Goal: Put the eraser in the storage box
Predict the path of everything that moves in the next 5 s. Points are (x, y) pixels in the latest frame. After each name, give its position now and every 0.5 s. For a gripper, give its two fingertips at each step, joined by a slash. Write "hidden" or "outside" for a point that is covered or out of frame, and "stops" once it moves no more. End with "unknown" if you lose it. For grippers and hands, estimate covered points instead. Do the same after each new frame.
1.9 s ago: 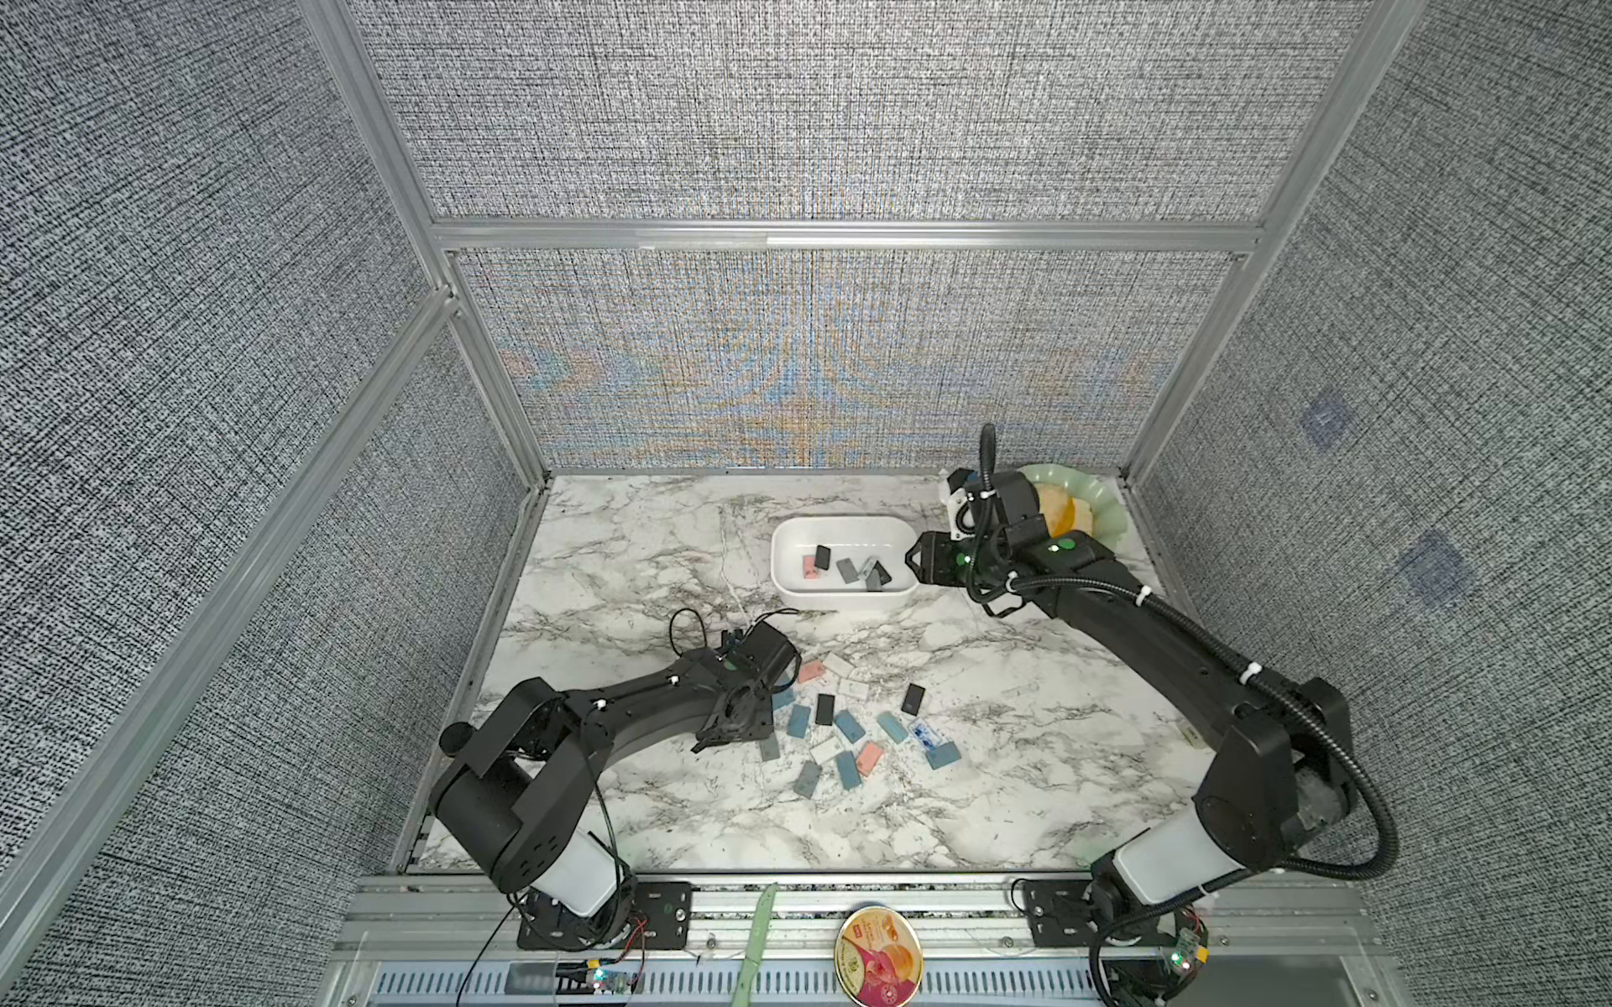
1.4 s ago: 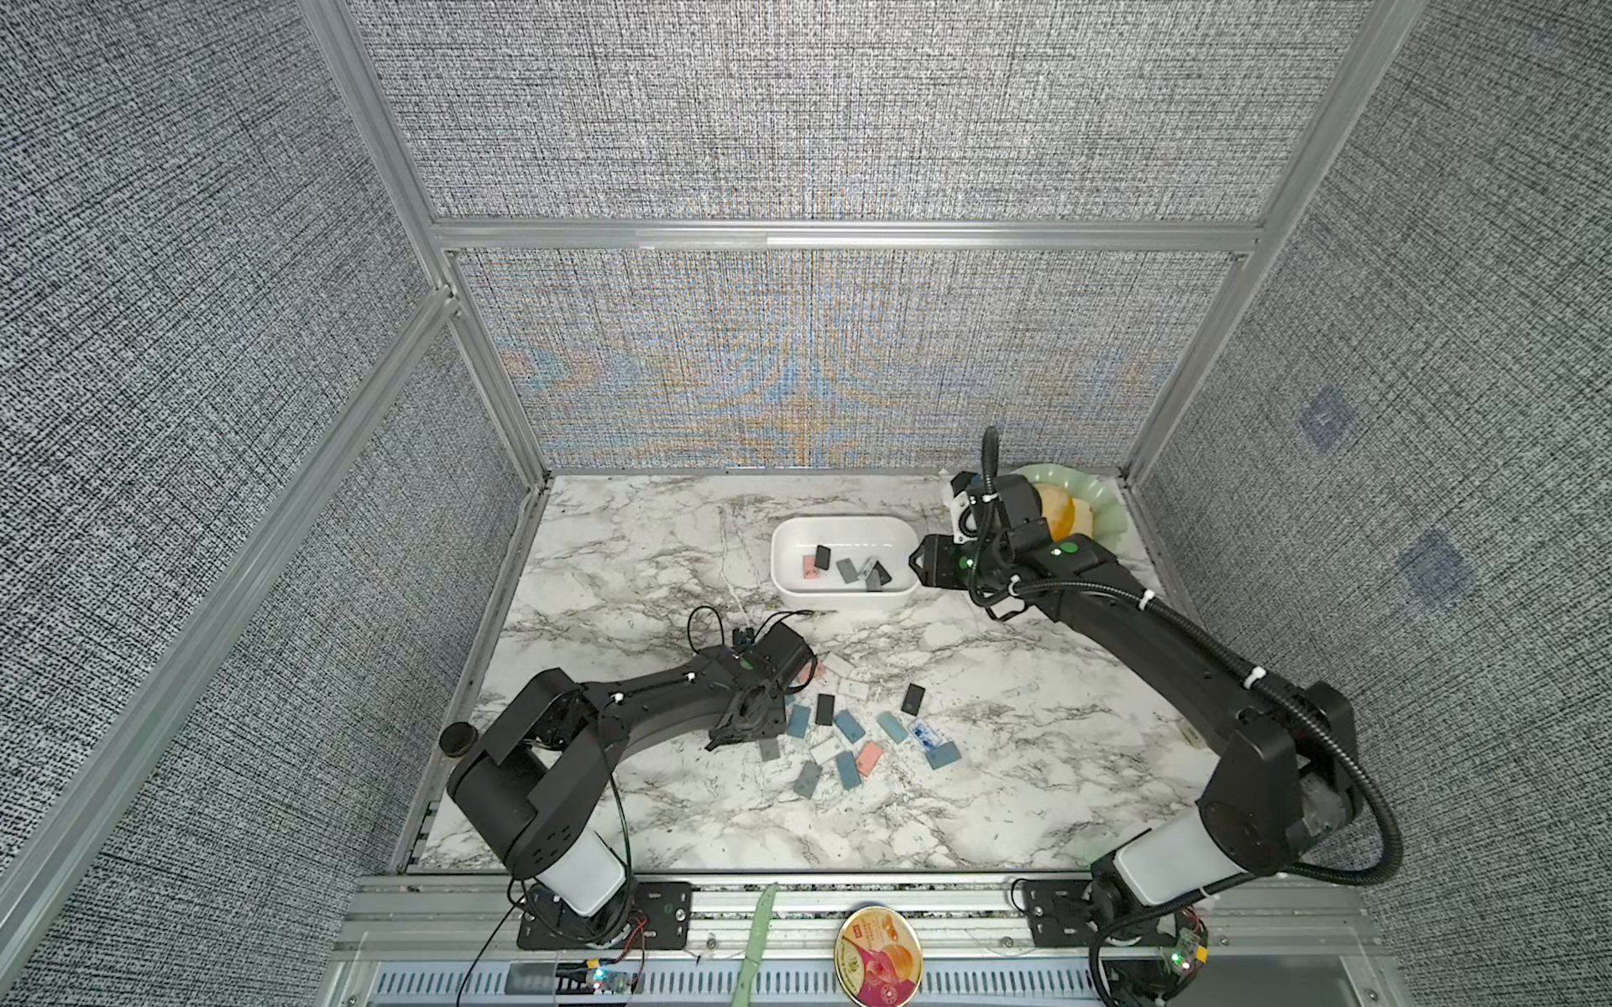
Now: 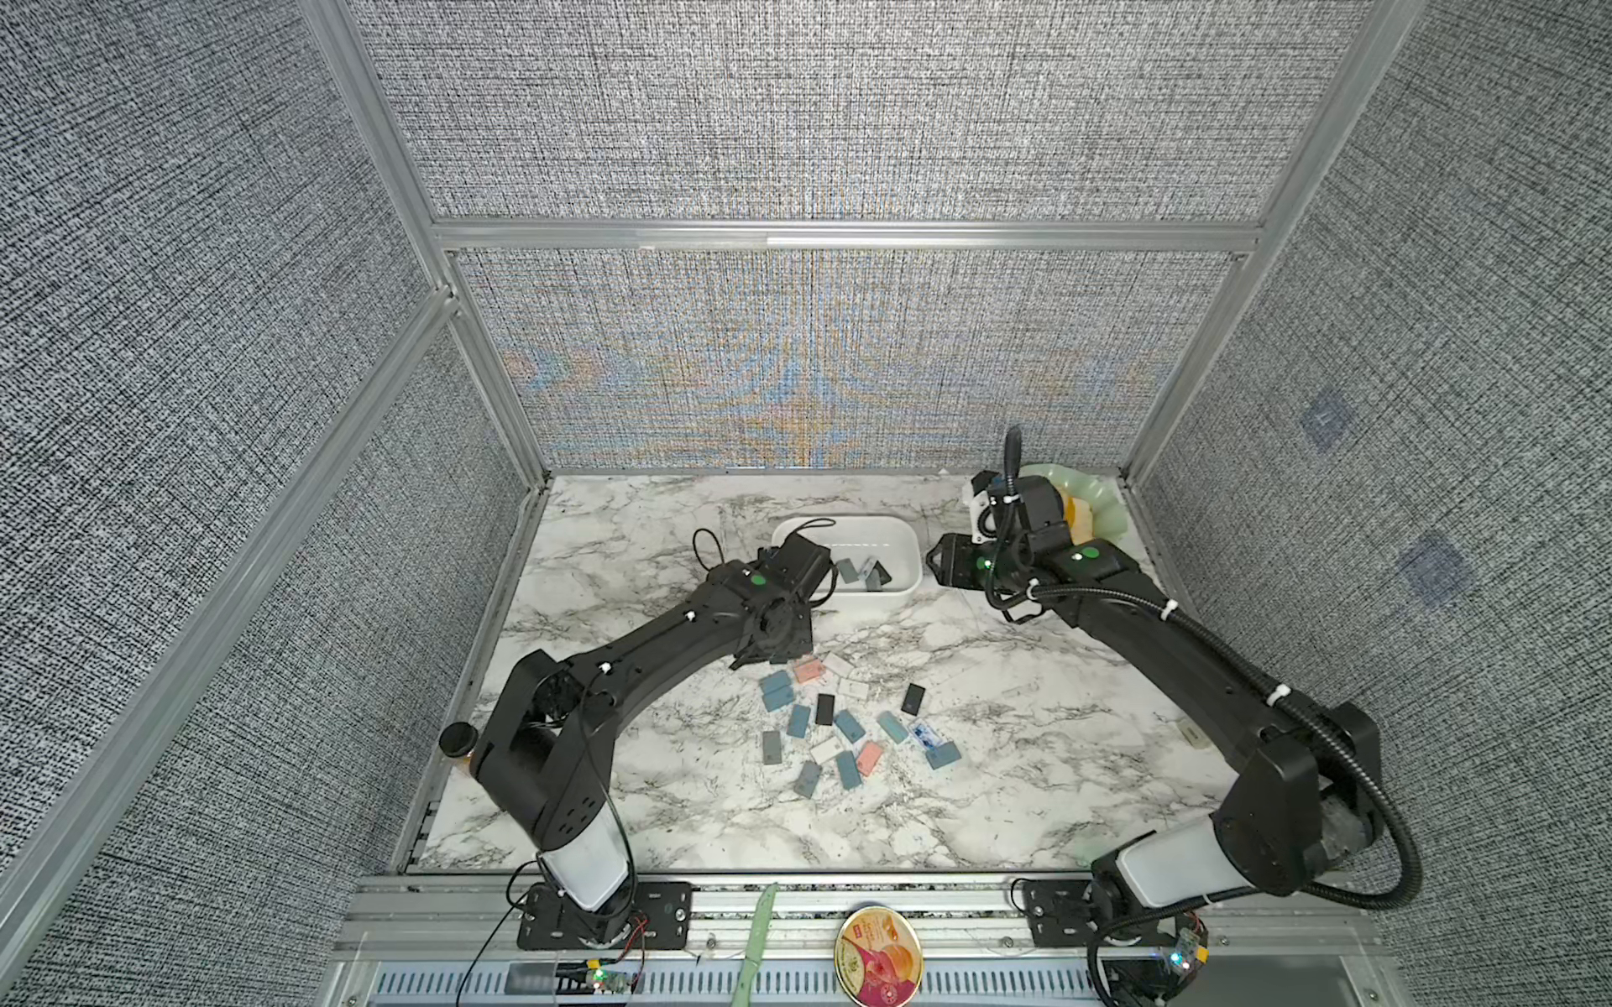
robot's left gripper: (769, 647)/(787, 645) (796, 554)/(813, 554) (808, 545)/(825, 545) (804, 552)/(832, 552) (801, 528)/(834, 528) (793, 536)/(828, 535) (780, 559)/(816, 557) stops
robot's right gripper: (927, 558)/(956, 561) (946, 561)/(975, 565) (951, 580)/(980, 585) (952, 582)/(981, 588) (954, 628)/(985, 630) (936, 733)/(982, 734) (923, 751)/(976, 743) (918, 762)/(967, 747) (921, 761)/(956, 748) stops

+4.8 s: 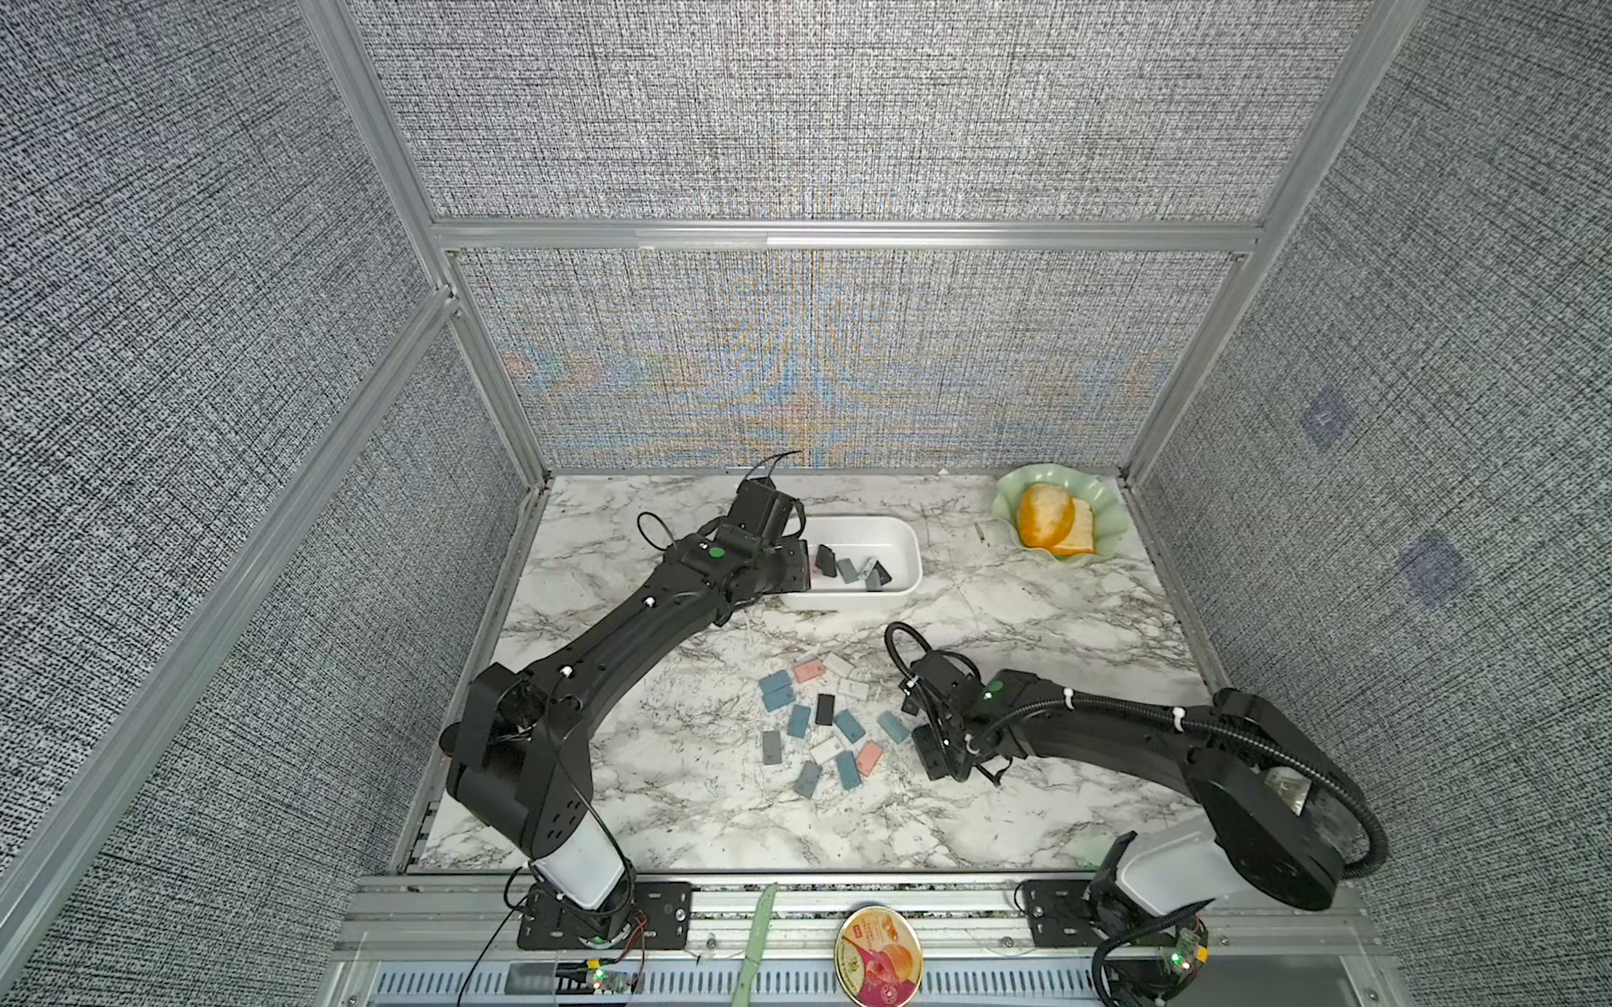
robot's left gripper: (770, 567)/(806, 564) (770, 569)/(806, 566) (765, 577)/(800, 574) (756, 578)/(793, 574) (752, 590)/(788, 584) (747, 598)/(783, 592) (744, 605)/(781, 598) (746, 656)/(783, 653) (749, 666)/(785, 669) (758, 672)/(793, 679) (756, 673)/(791, 681)
robot's right gripper: (923, 762)/(950, 751) (920, 745)/(948, 736) (915, 681)/(943, 675) (896, 591)/(923, 586) (870, 541)/(894, 538) (858, 543)/(885, 542) (856, 533)/(889, 531) (869, 516)/(905, 512) (903, 554)/(942, 549) (910, 566)/(950, 562) (910, 569)/(950, 565)

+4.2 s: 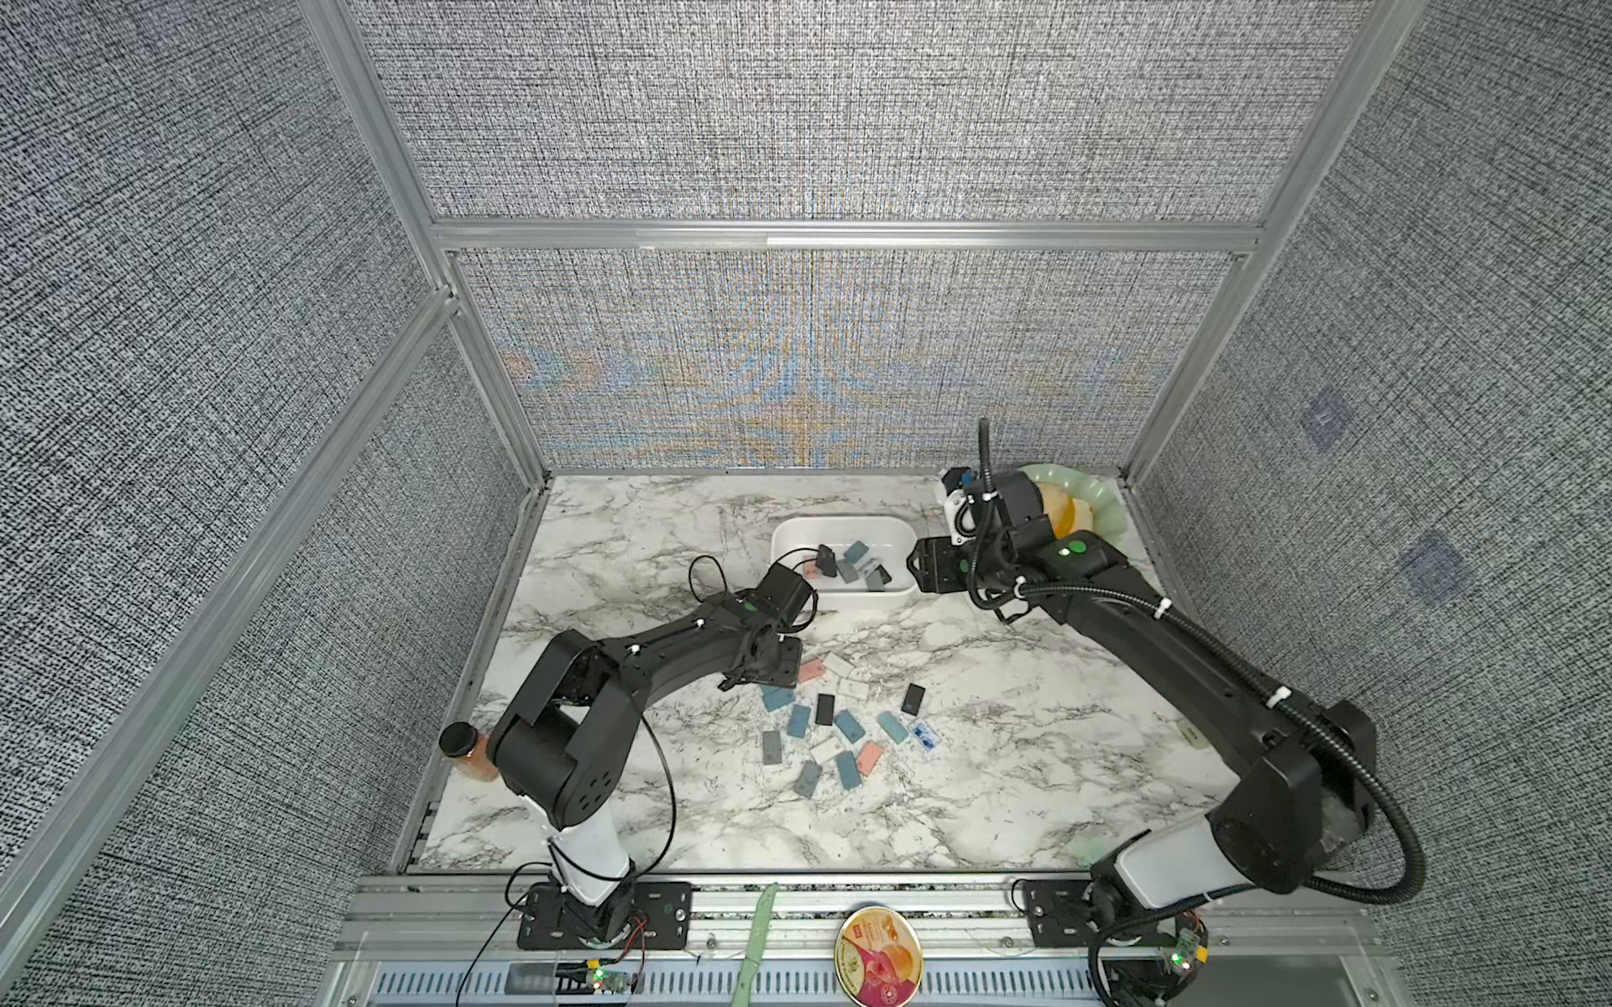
robot's left gripper: (753, 667)/(788, 672) (760, 676)/(795, 683) (751, 673)/(785, 680) (738, 678)/(771, 680) (739, 687)/(775, 687) (741, 689)/(767, 688) (746, 688)/(766, 688) (754, 684)/(774, 683) (756, 680)/(771, 679) (766, 650)/(781, 649) (796, 563)/(811, 563)
robot's right gripper: (909, 562)/(948, 558) (910, 567)/(949, 564) (911, 569)/(950, 566) (911, 572)/(950, 569) (912, 575)/(951, 572) (912, 578)/(951, 574) (912, 580)/(951, 577) (913, 580)/(952, 577) (915, 580)/(955, 577) (922, 576)/(962, 574) (937, 579)/(977, 577)

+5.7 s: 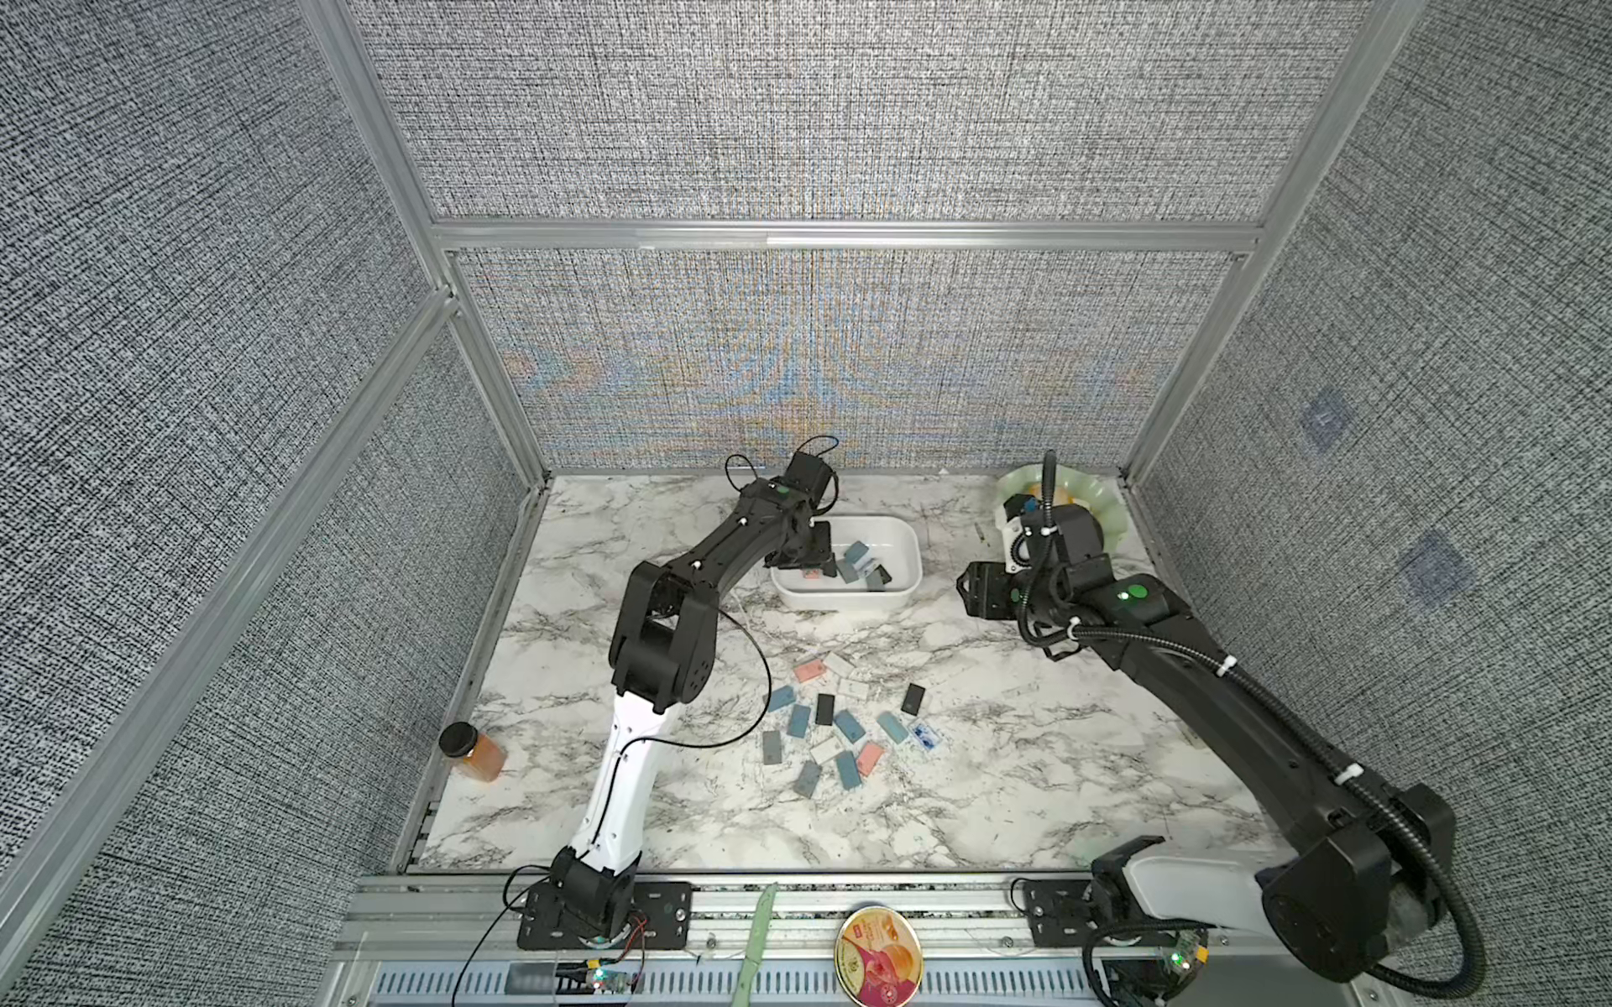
robot's left gripper: (802, 560)/(816, 559) (795, 567)/(819, 565) (794, 544)/(829, 540) (796, 529)/(835, 527) (781, 547)/(822, 546) (769, 568)/(810, 566) (764, 570)/(806, 568) stops
robot's right gripper: (960, 583)/(1001, 584) (961, 587)/(1003, 588) (963, 593)/(1011, 595) (944, 654)/(992, 655) (904, 700)/(951, 701) (895, 697)/(941, 701) (895, 694)/(936, 697) (898, 695)/(933, 699) (891, 696)/(919, 698) (901, 698)/(919, 699) (904, 694)/(920, 695)

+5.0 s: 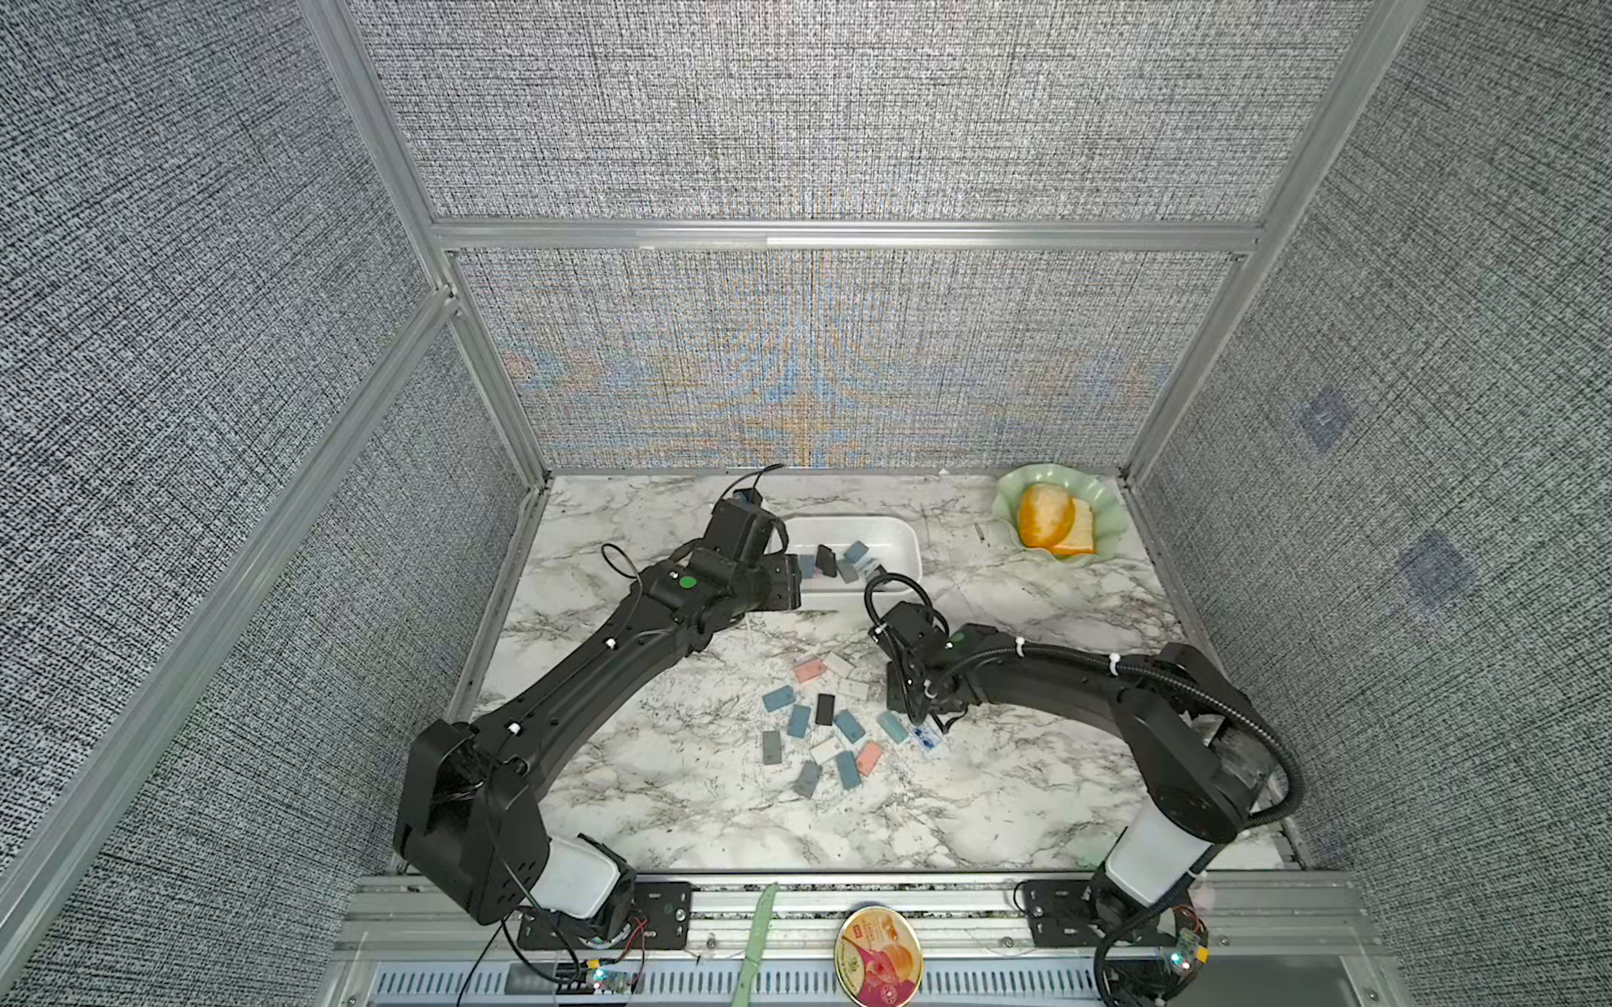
robot's left gripper: (757, 578)/(799, 576) (752, 584)/(794, 582) (741, 593)/(783, 590) (732, 613)/(774, 608) (725, 624)/(767, 617) (734, 653)/(772, 647) (749, 714)/(790, 707) (758, 755)/(801, 745) (757, 763)/(794, 751) stops
robot's right gripper: (903, 694)/(920, 694) (901, 650)/(917, 650) (895, 573)/(911, 573) (876, 554)/(892, 554) (873, 561)/(893, 560) (881, 534)/(905, 534) (899, 546)/(928, 546) (917, 564)/(948, 563) stops

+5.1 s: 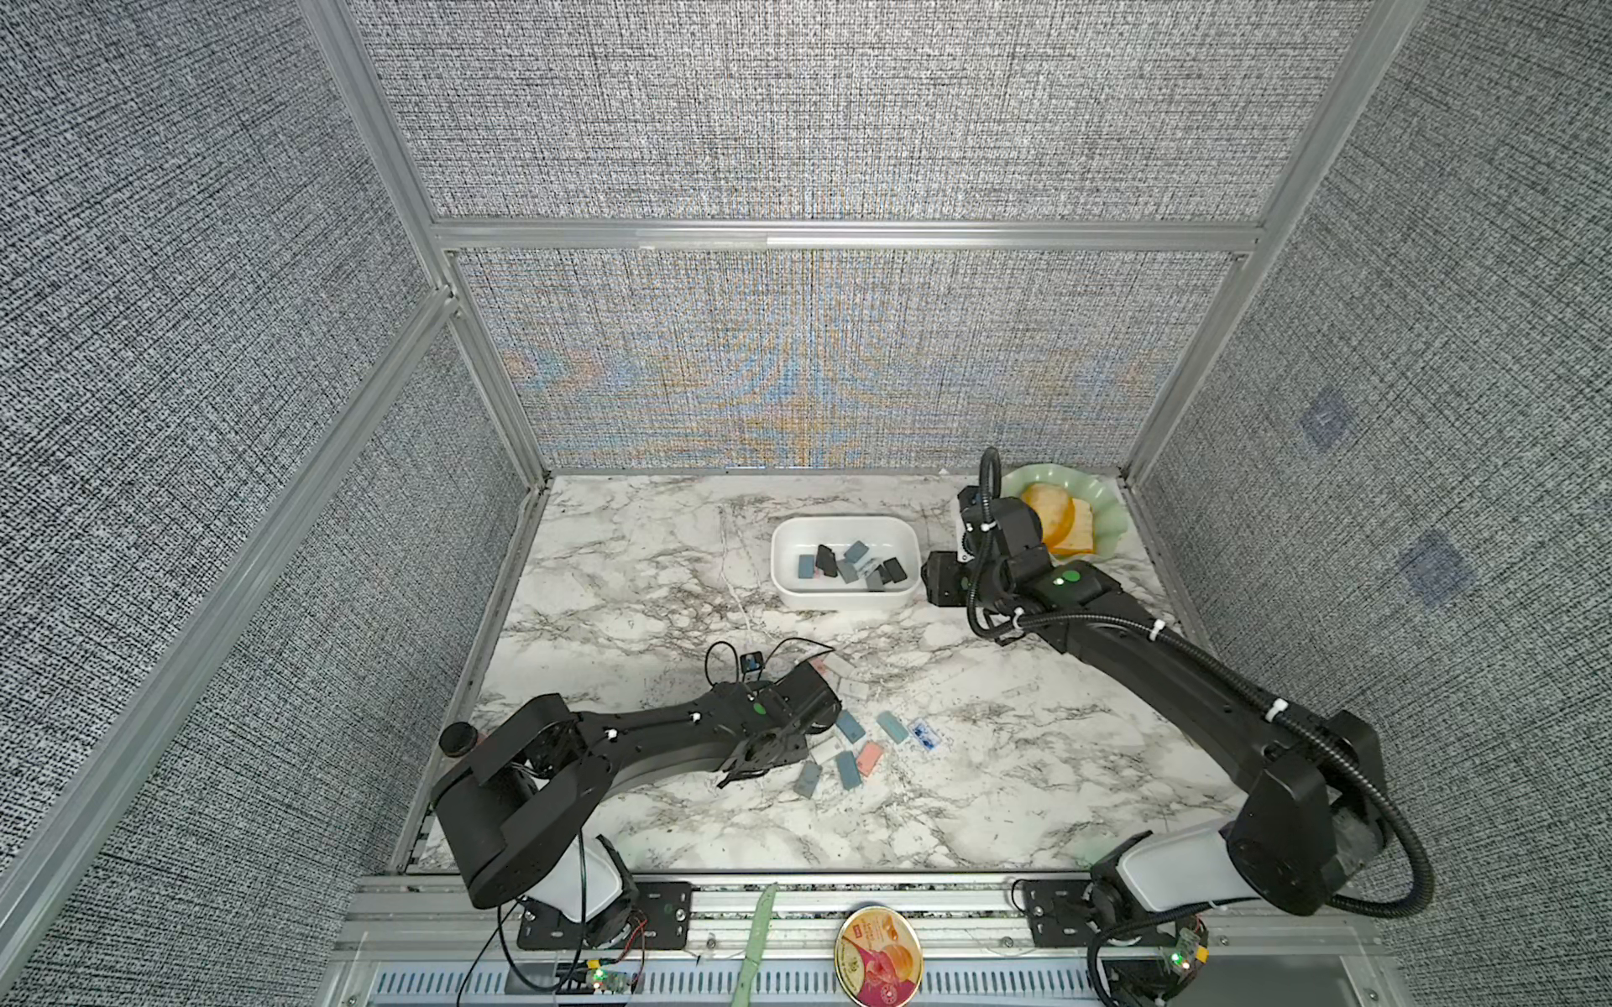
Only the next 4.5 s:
robot's left gripper: (760, 751)/(783, 746) (761, 749)/(778, 746) (769, 748)/(783, 745) (778, 705)/(794, 702) (789, 584)/(805, 582) (803, 543)/(817, 543) (799, 561)/(813, 562) (793, 564)/(813, 564) (795, 540)/(820, 540) (803, 533)/(830, 532)
robot's right gripper: (923, 571)/(955, 571) (924, 574)/(956, 574) (926, 573)/(958, 573) (933, 574)/(965, 575) (956, 580)/(989, 582) (970, 598)/(1004, 602) (978, 605)/(1012, 610) (979, 608)/(1013, 614) (974, 623)/(1008, 628) (940, 681)/(976, 680)

